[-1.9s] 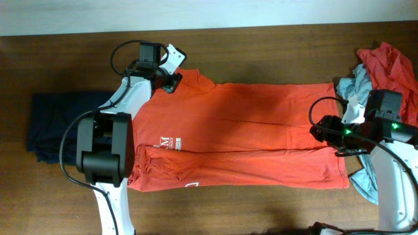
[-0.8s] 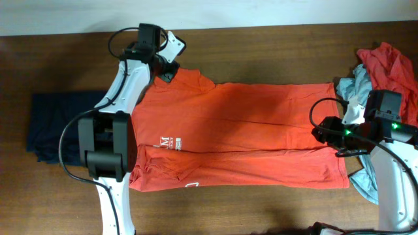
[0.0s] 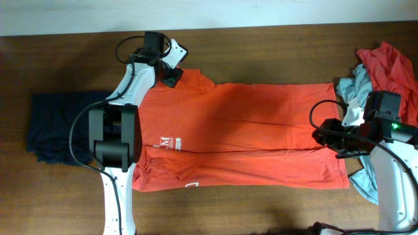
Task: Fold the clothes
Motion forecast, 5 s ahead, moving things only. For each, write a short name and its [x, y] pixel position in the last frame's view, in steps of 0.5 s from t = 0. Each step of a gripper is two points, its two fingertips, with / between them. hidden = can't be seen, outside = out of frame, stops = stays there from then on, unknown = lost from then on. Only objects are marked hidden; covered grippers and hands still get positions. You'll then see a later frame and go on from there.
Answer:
robot's left gripper: [166, 67]/[177, 75] [171, 67]/[171, 67] [171, 73]/[171, 73] [180, 83]/[180, 83] [177, 82]/[177, 82] [177, 80]/[177, 80] [177, 80]/[177, 80] [177, 80]/[177, 80] [177, 80]/[177, 80] [173, 81]/[173, 81] [170, 84]/[170, 84]
robot's right gripper: [313, 134]/[326, 141] [313, 134]/[327, 141] [316, 123]/[329, 130] [316, 104]/[330, 112] [325, 85]/[340, 88] [327, 76]/[343, 75] [309, 80]/[324, 77] [305, 89]/[323, 81] [311, 90]/[319, 86] [321, 84]/[321, 84] [329, 83]/[329, 83]

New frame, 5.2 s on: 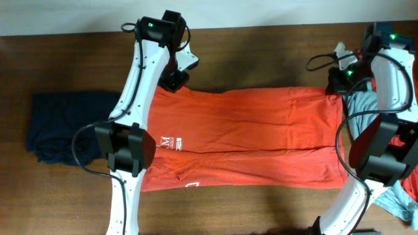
orange T-shirt: [236, 138] [234, 142] [234, 146] [234, 151] stops
robot's left gripper: [172, 89]/[172, 89] [172, 89]/[172, 89] [170, 112]/[170, 112] [170, 121]/[170, 121] [160, 128]/[160, 128] [154, 136]/[156, 136] [144, 129]/[157, 134] [153, 114]/[164, 118] [157, 106]/[173, 111] [152, 109]/[166, 112] [153, 110]/[165, 113]
robot's right gripper: [326, 93]/[326, 93] [323, 111]/[323, 111] [324, 112]/[324, 112] [319, 129]/[319, 129] [330, 136]/[331, 136] [330, 137]/[337, 138] [329, 134]/[341, 135] [315, 113]/[326, 116] [291, 112]/[307, 115] [283, 138]/[286, 138] [288, 134]/[289, 135]

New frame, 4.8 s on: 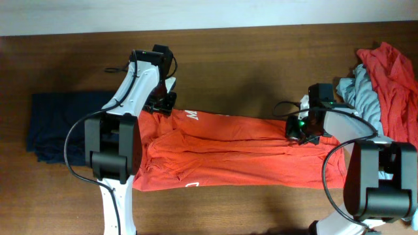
robot's left gripper: [152, 112]/[166, 115] [153, 120]/[153, 120] [144, 120]/[147, 121] [163, 114]/[167, 115] [154, 103]/[160, 104] [155, 100]/[170, 101] [164, 110]/[177, 112] [165, 122]/[165, 122] [145, 117]/[146, 117] [129, 119]/[137, 119] [147, 120]/[148, 120]
robot's right gripper: [287, 136]/[289, 136] [288, 135]/[289, 135] [290, 137]/[291, 137] [291, 137]/[291, 137] [286, 136]/[287, 136] [266, 138]/[266, 138] [269, 138]/[269, 138] stops

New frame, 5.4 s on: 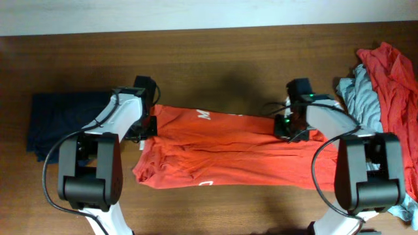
orange T-shirt: [238, 149] [246, 148] [246, 148] [246, 147] [232, 136] [223, 130] [223, 130] [223, 130] [223, 130] [223, 130] [226, 123]
robot's left gripper: [138, 137]/[138, 137] [136, 117]/[137, 117] [174, 118]/[175, 118] [183, 119]/[183, 119] [151, 100]/[151, 100] stops
robot's right gripper: [278, 137]/[284, 138] [282, 120]/[292, 121] [281, 106]/[293, 107] [281, 105]/[293, 107] [283, 106]/[298, 109] [293, 120]/[318, 124] [306, 126]/[318, 130] [322, 120]/[323, 120] [309, 120]/[323, 124] [309, 125]/[317, 127] [322, 111]/[322, 111]

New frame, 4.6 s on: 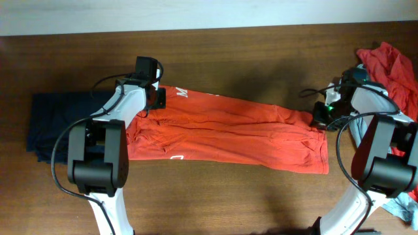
orange T-shirt: [223, 130] [227, 121] [227, 120] [227, 121] [229, 122] [231, 122] [234, 123] [232, 125] [227, 125] stops
robot's left gripper: [151, 101]/[151, 101] [151, 101]/[151, 101] [151, 101]/[151, 101] [145, 101]/[153, 101] [155, 108]/[156, 108] [163, 109]/[164, 109] [162, 110]/[163, 110] [159, 110]/[162, 110] [146, 81]/[161, 83] [136, 59]/[156, 61] [136, 63]/[155, 65]
robot's right gripper: [311, 125]/[314, 126] [324, 107]/[324, 107] [329, 105]/[331, 105] [329, 113]/[341, 118] [316, 97]/[320, 99] [281, 118]/[283, 118] [308, 126]/[309, 127] [330, 126]/[334, 129] [326, 114]/[340, 127] [330, 111]/[350, 123] [321, 114]/[336, 124]

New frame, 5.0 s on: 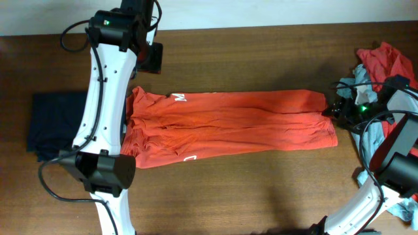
orange T-shirt: [227, 125] [227, 125] [227, 125] [226, 125] [224, 126] [255, 126] [251, 125] [227, 127] [222, 128] stops
robot's left gripper: [136, 63]/[155, 65] [136, 63]/[156, 65] [129, 61]/[151, 63] [122, 57]/[144, 60] [122, 59]/[144, 61] [115, 46]/[140, 49] [101, 35]/[130, 38] [89, 29]/[119, 32] [74, 26]/[108, 28] stops
robot's right gripper: [321, 114]/[336, 124] [317, 114]/[328, 123] [318, 116]/[330, 125] [309, 119]/[322, 124] [307, 126]/[309, 127] [350, 117]/[351, 117] [330, 88]/[331, 88] [236, 99]/[237, 99] [201, 119]/[207, 117] [196, 121]/[204, 118] [228, 120]/[228, 120]

